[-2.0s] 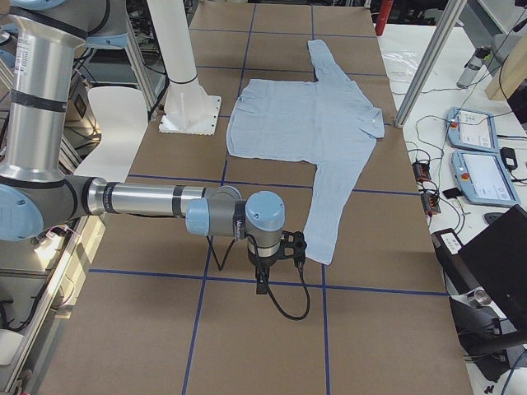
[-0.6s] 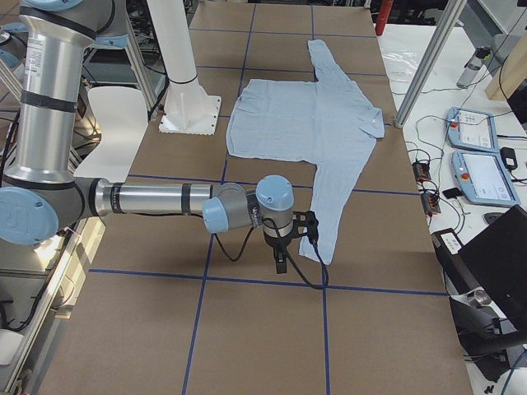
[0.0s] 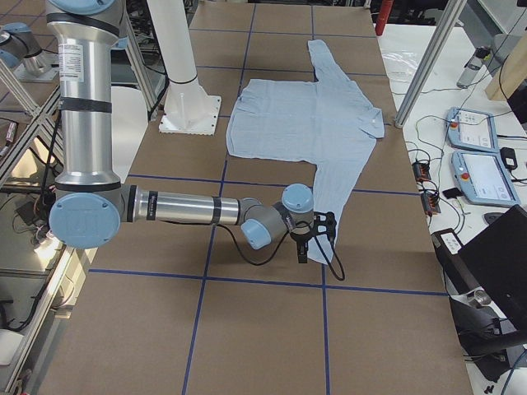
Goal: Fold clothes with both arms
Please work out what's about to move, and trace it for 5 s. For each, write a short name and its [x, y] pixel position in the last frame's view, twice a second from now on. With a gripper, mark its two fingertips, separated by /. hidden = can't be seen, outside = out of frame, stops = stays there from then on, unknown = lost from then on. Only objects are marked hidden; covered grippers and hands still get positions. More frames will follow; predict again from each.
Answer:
light blue long-sleeved shirt: [311, 128] [311, 128] [311, 128] [311, 128] [311, 128] [311, 127] [309, 125] [308, 123] [307, 121] stops
robot's right gripper: [303, 235]/[303, 259] [305, 238]/[304, 260] [308, 243]/[308, 256] [311, 246]/[311, 250] [314, 243]/[314, 243] [329, 215]/[329, 216] [337, 167]/[337, 167] [333, 126]/[333, 126] [325, 102]/[326, 103] [318, 93]/[318, 93] [313, 84]/[316, 94]

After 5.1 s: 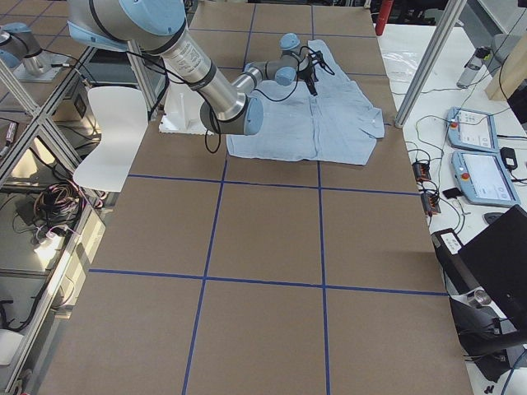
robot's left gripper: outside outside outside/[299, 1] [305, 11]/[303, 17] [312, 23]/[311, 28] [314, 34]/[313, 39] [312, 39]/[311, 44] [310, 41]/[309, 45] [309, 42]/[308, 45] [311, 43]/[311, 43] [319, 41]/[319, 41]
robot's right gripper: [312, 83]/[316, 95] [323, 94]/[325, 107] [338, 125]/[343, 140] [347, 162]/[357, 180] [344, 177]/[354, 197] stops

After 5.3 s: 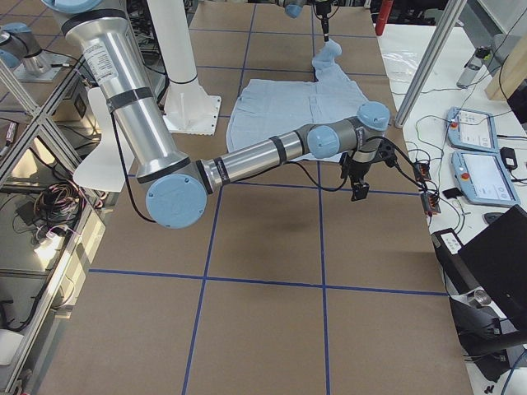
robot's left gripper: [325, 42]/[325, 42] [322, 66]/[322, 66] [318, 84]/[318, 84] [311, 100]/[311, 100] [297, 117]/[299, 118] [291, 118]/[294, 121] [285, 108]/[286, 113] [278, 86]/[277, 92] [269, 75]/[268, 81] [263, 74]/[261, 81] [257, 77]/[256, 84]
robot's right gripper: [343, 178]/[353, 199] [343, 179]/[353, 200] [343, 180]/[353, 201] [343, 180]/[352, 201] [343, 181]/[352, 201] [342, 180]/[352, 200] [330, 165]/[335, 185] [294, 154]/[294, 172] [261, 148]/[258, 165] [247, 146]/[242, 163] [245, 146]/[240, 163]

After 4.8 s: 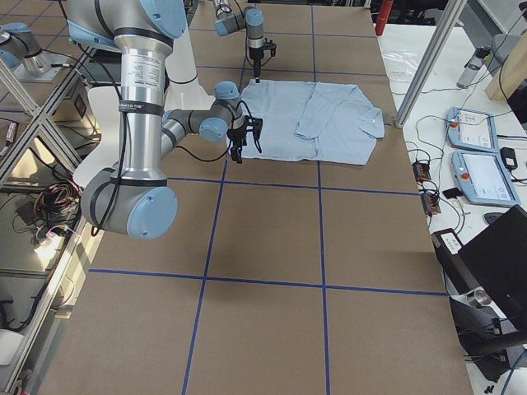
light blue long-sleeved shirt: [303, 123] [303, 123] [303, 123] [303, 123] [303, 123] [303, 123] [303, 123] [303, 123] [297, 120] [290, 118] [283, 115]
robot's left gripper: [259, 76]/[258, 83] [253, 81]/[252, 85] [252, 82]/[252, 83] [251, 83]/[251, 83] [251, 83]/[251, 83] [250, 82]/[250, 82] [250, 82]/[250, 82] [249, 81]/[249, 82] [249, 82]/[249, 82] [245, 77]/[245, 77] [221, 57]/[221, 57]
robot's right gripper: [245, 146]/[241, 163] [245, 147]/[240, 163] [244, 147]/[239, 163] [242, 146]/[237, 162] [239, 147]/[235, 161] [238, 149]/[235, 161] [236, 148]/[234, 159] [235, 151]/[233, 158] [235, 155]/[235, 155] [227, 144]/[227, 144] [207, 119]/[207, 119]

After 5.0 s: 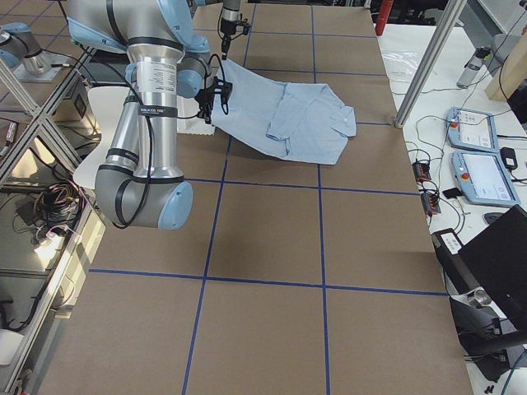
light blue long-sleeved shirt: [283, 115] [290, 119] [296, 122] stops
robot's left gripper: [221, 58]/[221, 58] [239, 55]/[239, 55] [276, 49]/[276, 49] [299, 56]/[299, 56] [312, 70]/[312, 70] [317, 78]/[317, 78] [321, 76]/[322, 76] [321, 76]/[321, 76] [317, 73]/[317, 78] [300, 67]/[298, 74] [280, 78]/[280, 85]
robot's right gripper: [207, 119]/[207, 119] [226, 107]/[226, 107] [267, 103]/[267, 103] [298, 115]/[298, 115] [312, 134]/[312, 134] [317, 143]/[317, 143] [323, 146]/[323, 146] [319, 150]/[319, 151] [322, 146]/[320, 156] [324, 142]/[322, 157] [324, 141]/[322, 157]

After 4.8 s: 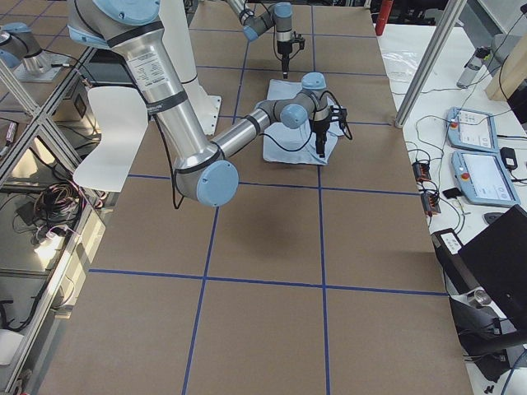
light blue long-sleeved shirt: [301, 123] [301, 123] [298, 118] [296, 112] [301, 99] [309, 94] [318, 93] [323, 92] stops
robot's left gripper: [284, 75]/[283, 81] [276, 83]/[276, 88] [272, 87]/[272, 87] [277, 71]/[277, 72] [309, 58]/[309, 58] [340, 60]/[340, 60] [354, 53]/[354, 55] [349, 44]/[347, 53] stops
robot's right gripper: [324, 142]/[322, 157] [324, 141]/[323, 156] [324, 141]/[322, 156] [322, 141]/[321, 156] [322, 134]/[321, 149] [322, 127]/[321, 142] [322, 121]/[321, 136] [320, 106]/[315, 120] [320, 102]/[312, 114] [321, 104]/[313, 115] [319, 108]/[312, 119]

